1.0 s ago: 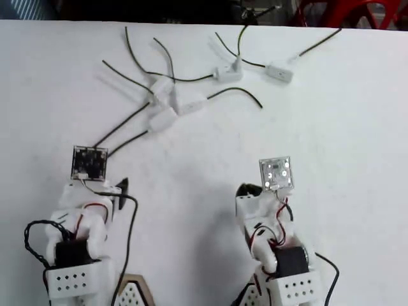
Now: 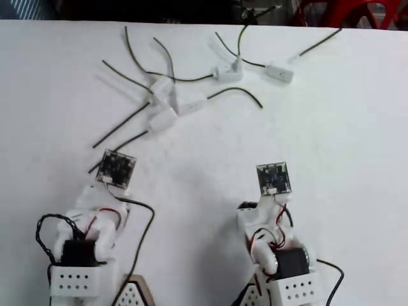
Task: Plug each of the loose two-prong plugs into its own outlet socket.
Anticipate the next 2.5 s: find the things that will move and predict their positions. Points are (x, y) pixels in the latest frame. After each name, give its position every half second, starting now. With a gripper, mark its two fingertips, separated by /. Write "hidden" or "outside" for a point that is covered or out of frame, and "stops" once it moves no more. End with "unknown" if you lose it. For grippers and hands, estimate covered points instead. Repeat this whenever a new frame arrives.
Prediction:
left gripper: (115, 196)/(121, 198) (111, 204)/(117, 205) (118, 207)/(123, 208) (120, 213)/(126, 214) stops
right gripper: (244, 203)/(250, 203) (244, 203)/(250, 203) (245, 209)/(251, 209) stops

